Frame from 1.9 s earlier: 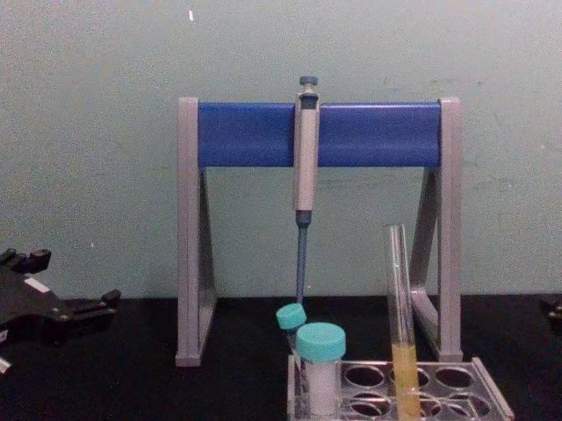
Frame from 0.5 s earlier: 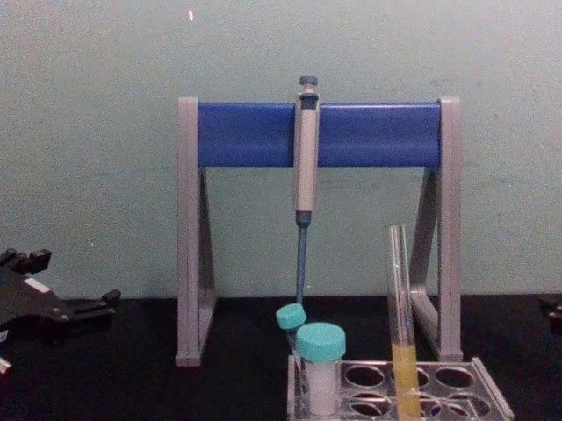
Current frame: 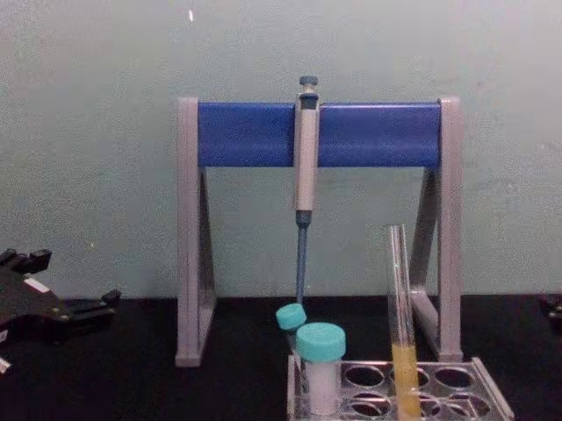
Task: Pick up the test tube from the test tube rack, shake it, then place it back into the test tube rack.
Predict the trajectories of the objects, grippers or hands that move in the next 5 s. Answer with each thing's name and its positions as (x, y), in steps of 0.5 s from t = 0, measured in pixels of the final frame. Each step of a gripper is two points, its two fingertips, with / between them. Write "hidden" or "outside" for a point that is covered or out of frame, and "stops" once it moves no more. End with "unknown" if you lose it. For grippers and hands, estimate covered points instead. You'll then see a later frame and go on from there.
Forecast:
robot's right gripper: (546, 301)/outside (546, 301)/outside (538, 298)/outside (482, 295)/(544, 263) (421, 314)/(475, 281) (380, 315)/(429, 282) (362, 309)/(410, 279) (358, 304)/(406, 279) (359, 303)/(405, 279) (370, 297)/(394, 284) (379, 294)/(391, 288)

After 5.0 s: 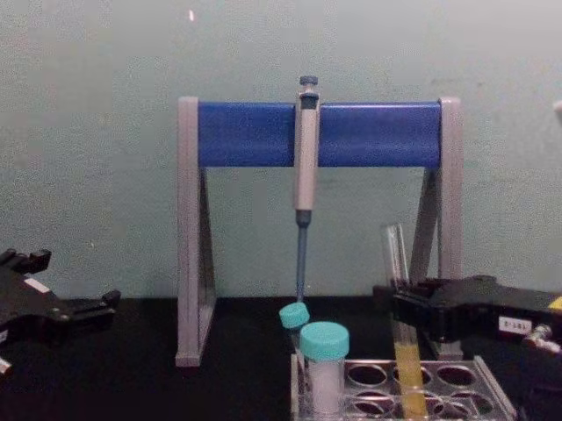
glass test tube with yellow liquid: (404, 327) (402, 323) (409, 310) (416, 269) (418, 222) (409, 198) (406, 198) (403, 198) (426, 206) (448, 213) (420, 227)
robot's right gripper: (379, 294)/(391, 288) (378, 289)/(389, 283) (386, 273)/(398, 266) (397, 240)/(409, 233) (399, 177)/(412, 172) (390, 160)/(403, 155) (385, 160)/(399, 155) (385, 161)/(398, 156) (386, 162)/(399, 157) (425, 169)/(438, 163) (411, 204)/(423, 198)

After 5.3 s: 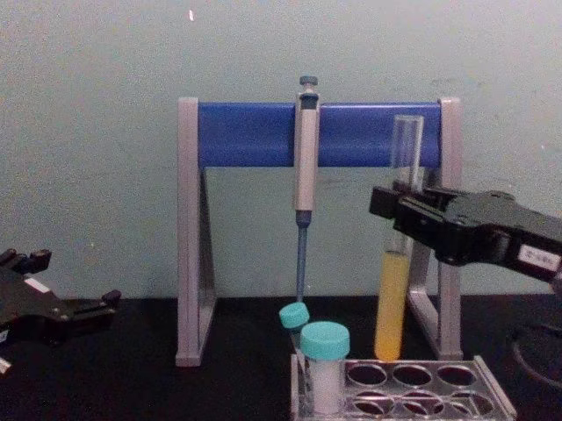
glass test tube with yellow liquid: (398, 237) (396, 209) (406, 224) (417, 240) (417, 234) (411, 213) (425, 211) (440, 229) (411, 237) (396, 221) (412, 209)
robot's right gripper: (374, 193)/(387, 188) (379, 171)/(392, 167) (416, 173)/(430, 168) (417, 202)/(431, 195) (372, 186)/(385, 181) (387, 170)/(401, 165) (403, 171)/(417, 166) (432, 187)/(446, 181) (382, 204)/(396, 198) (367, 178)/(381, 173) (399, 170)/(413, 165)

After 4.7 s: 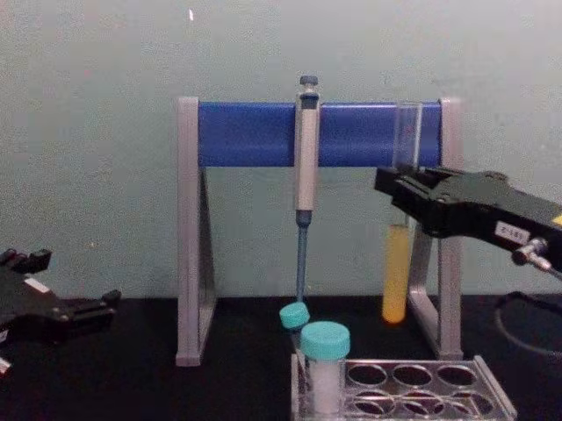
glass test tube with yellow liquid: (400, 211) (416, 208) (414, 210) (415, 209) (415, 209) (419, 217) (422, 227) (423, 249) (424, 268) (425, 285) (421, 303)
robot's right gripper: (383, 175)/(397, 170) (399, 170)/(413, 165) (397, 171)/(411, 167) (397, 171)/(411, 166) (398, 170)/(412, 166) (398, 169)/(412, 165) (405, 188)/(418, 183) (403, 211)/(417, 205) (405, 227)/(419, 221) (405, 245)/(419, 240) (401, 263)/(415, 258)

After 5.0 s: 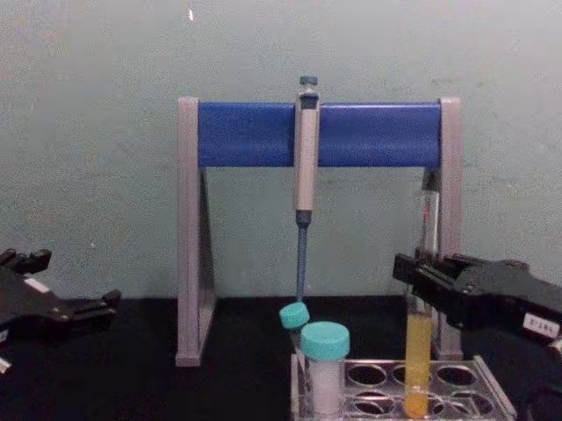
glass test tube with yellow liquid: (421, 303) (417, 319) (417, 325) (416, 330) (412, 330) (407, 329) stops
robot's right gripper: (401, 263)/(415, 258) (398, 281)/(412, 276) (397, 292)/(411, 286) (397, 295)/(410, 289) (390, 295)/(413, 286) (377, 300)/(425, 281) (379, 300)/(434, 277) (463, 304)/(530, 278) (523, 361)/outside (516, 394)/outside (516, 392)/outside

